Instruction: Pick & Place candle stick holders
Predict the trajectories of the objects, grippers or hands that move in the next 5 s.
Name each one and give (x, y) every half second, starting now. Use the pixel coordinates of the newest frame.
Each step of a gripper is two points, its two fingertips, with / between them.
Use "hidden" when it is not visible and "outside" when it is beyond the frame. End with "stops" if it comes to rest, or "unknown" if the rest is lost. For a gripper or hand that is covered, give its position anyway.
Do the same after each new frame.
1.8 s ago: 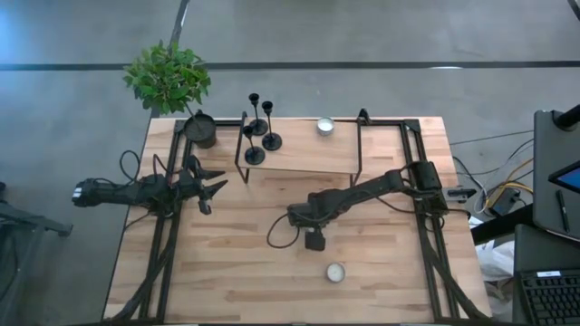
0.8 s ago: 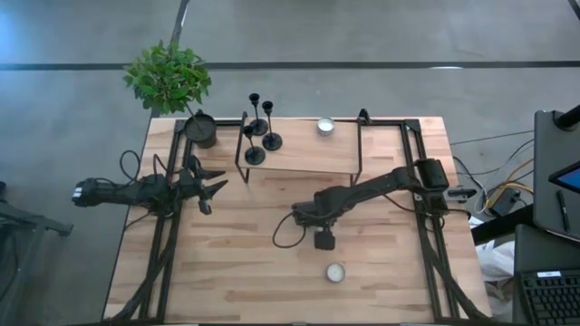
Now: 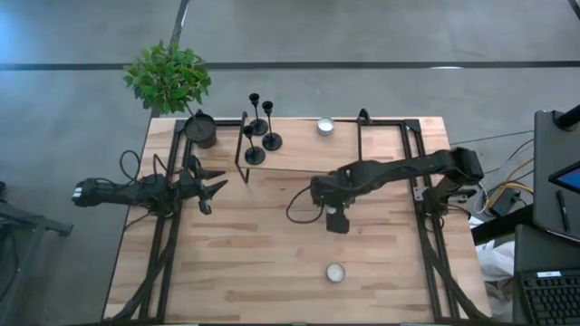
white tealight candle in metal cup: (333, 205) (341, 184) (339, 158) (341, 150) (343, 143) stops
robot's right gripper: (328, 219)/(328, 202) (334, 199)/(337, 183) (331, 170)/(334, 155) (335, 152)/(340, 138) (336, 148)/(341, 134) (337, 145)/(341, 132) (338, 148)/(342, 135) (337, 149)/(341, 136) (336, 151)/(341, 134) (333, 144)/(338, 127) (342, 139)/(348, 122)

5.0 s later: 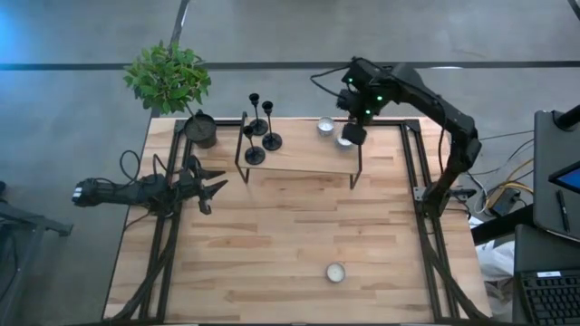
robot's right gripper: (342, 139)/(348, 122) (354, 193)/(349, 170) (353, 237)/(347, 211) (338, 254)/(335, 229) (335, 271)/(331, 247) (333, 281)/(331, 256) (334, 283)/(332, 259) (335, 288)/(334, 264) stops

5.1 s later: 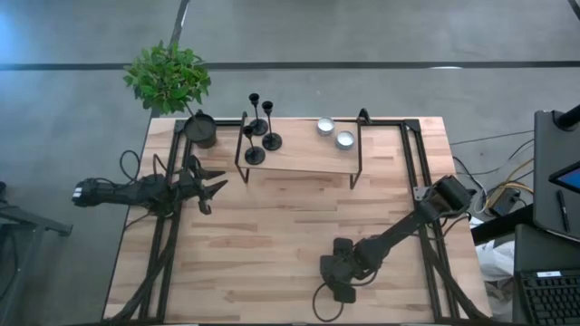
robot's right gripper: (333, 284)/(334, 267) (336, 282)/(336, 264) (334, 276)/(335, 257) (319, 234)/(321, 215) (320, 182)/(324, 165) (323, 159)/(326, 143) (324, 162)/(327, 147) stops

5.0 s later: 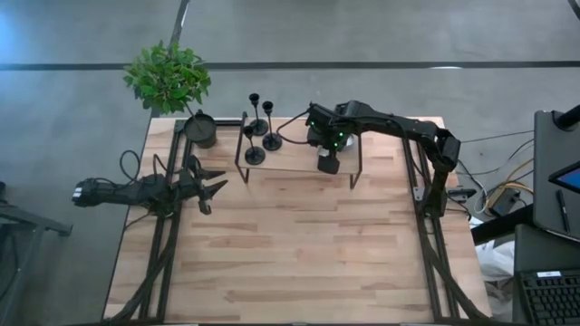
robot's right gripper: (322, 165)/(326, 149) (321, 165)/(325, 147) (319, 162)/(323, 144) (320, 159)/(325, 141) (323, 148)/(330, 129) (338, 170)/(337, 144) (321, 215)/(325, 189) (331, 198)/(333, 177) (349, 213)/(346, 191) (359, 214)/(355, 193) (364, 215)/(360, 193)

